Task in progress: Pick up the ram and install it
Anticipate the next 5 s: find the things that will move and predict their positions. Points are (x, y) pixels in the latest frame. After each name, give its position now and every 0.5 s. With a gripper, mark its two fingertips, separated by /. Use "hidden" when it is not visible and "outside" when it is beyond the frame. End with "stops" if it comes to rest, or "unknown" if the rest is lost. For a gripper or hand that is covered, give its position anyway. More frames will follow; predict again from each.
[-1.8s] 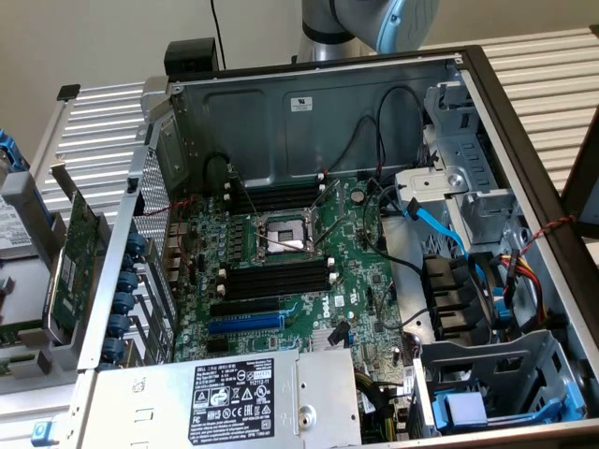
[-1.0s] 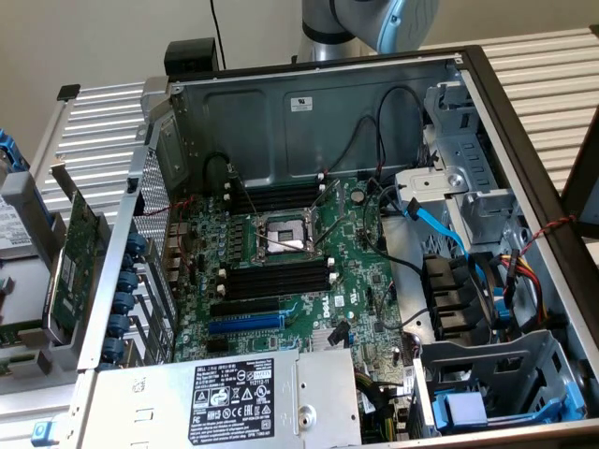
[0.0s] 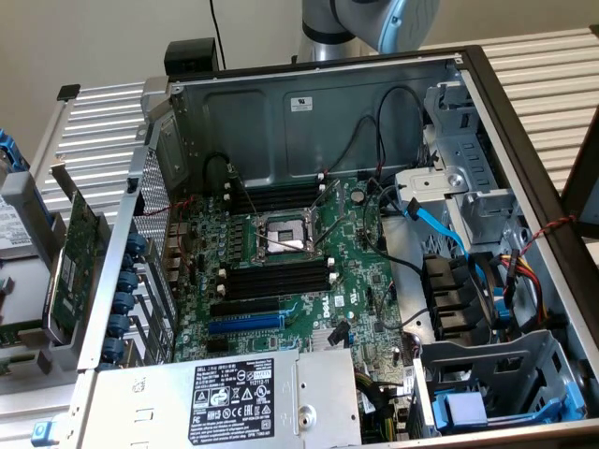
green RAM stick: (7, 361) (7, 361) (7, 361) (7, 361) (7, 361) (7, 361) (7, 361) (7, 361) (6, 357) (5, 349) (2, 336)

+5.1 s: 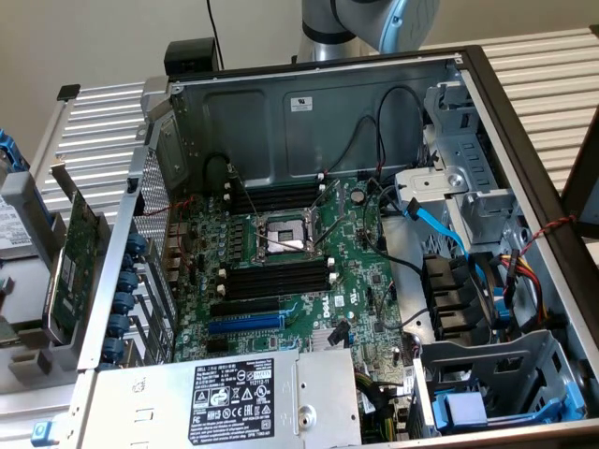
green RAM stick: (2, 333) hidden hidden hidden hidden hidden hidden (3, 209) (5, 206) (7, 203) (9, 201)

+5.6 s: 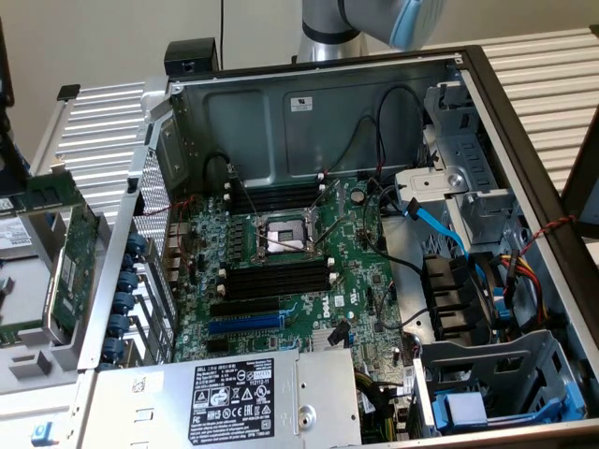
green RAM stick: (11, 197) (23, 191) (40, 187) (58, 183) (79, 180) (104, 176) (130, 171) (153, 166) (173, 160) (190, 152) (206, 143)
black robot gripper: (10, 195)/(14, 189) (27, 186)/(31, 181) (46, 181)/(50, 176) (68, 177)/(71, 171) (92, 173)/(95, 167) (119, 169)/(121, 163) (145, 165)/(148, 159) (169, 160)/(171, 155) (190, 155)/(192, 149) (207, 147)/(209, 141) (223, 138)/(225, 133)

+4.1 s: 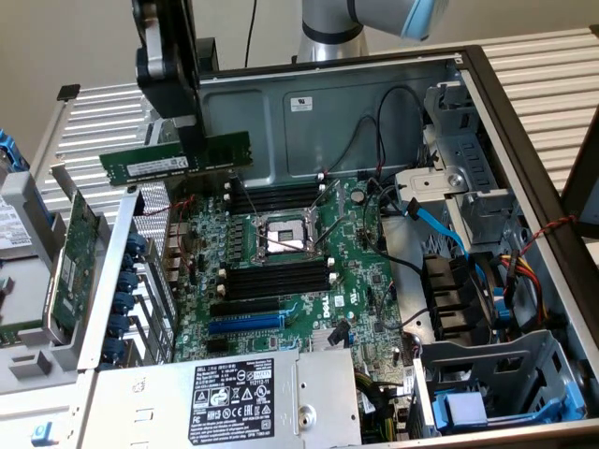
green RAM stick: (177, 159) (193, 150) (209, 141) (225, 132) (241, 123) (246, 124) (251, 125) (256, 127) (258, 131) (259, 136) (260, 140)
black robot gripper: (194, 153)/(196, 148) (210, 145)/(212, 140) (226, 137)/(228, 131) (243, 128)/(244, 123) (259, 120)/(260, 115) (264, 121)/(265, 116) (269, 122)/(269, 118) (273, 124)/(273, 119) (276, 128)/(276, 123) (277, 133)/(277, 129) (277, 137)/(277, 132)

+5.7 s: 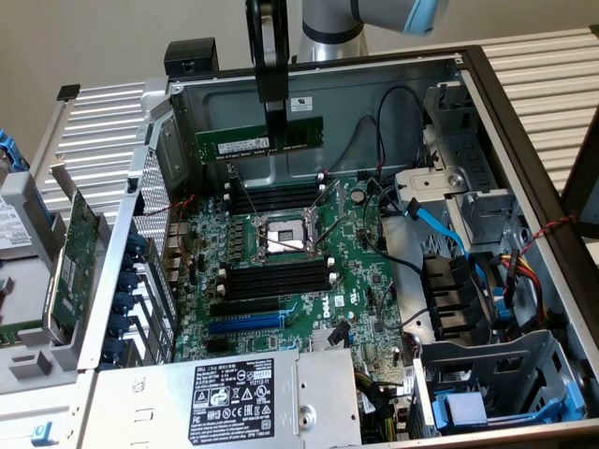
green RAM stick: (260, 140) (261, 145) (262, 150) (262, 156) (263, 163) (264, 169) (264, 174) (265, 179) (266, 179) (266, 183) (267, 187)
black robot gripper: (277, 138)/(277, 133) (277, 141)/(277, 137) (278, 147)/(278, 142) (278, 153)/(278, 148) (279, 159)/(279, 155) (279, 165)/(279, 161) (279, 170)/(279, 166) (280, 174)/(280, 170) (280, 176)/(280, 171) (281, 179)/(281, 174) (282, 183)/(282, 178)

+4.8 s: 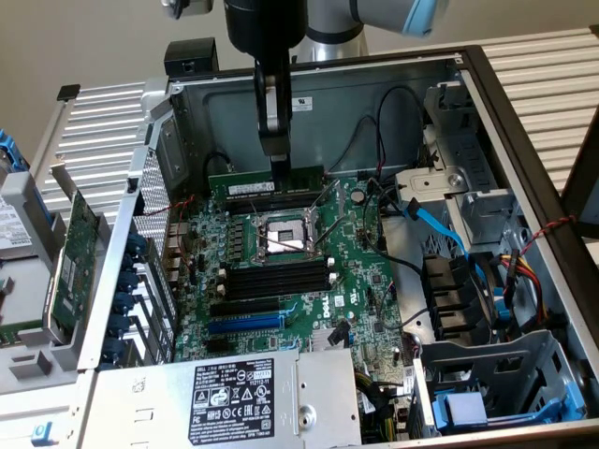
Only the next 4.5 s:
green RAM stick: (267, 185) (267, 189) (268, 192) (268, 196) (269, 201) (270, 206) (270, 209) (270, 215) (271, 220) (271, 224)
black robot gripper: (282, 181)/(282, 177) (282, 184)/(282, 180) (282, 188)/(282, 183) (282, 192)/(282, 187) (283, 197)/(283, 192) (283, 202)/(283, 197) (283, 205)/(283, 200) (284, 211)/(284, 207) (285, 217)/(285, 212) (285, 220)/(285, 215)

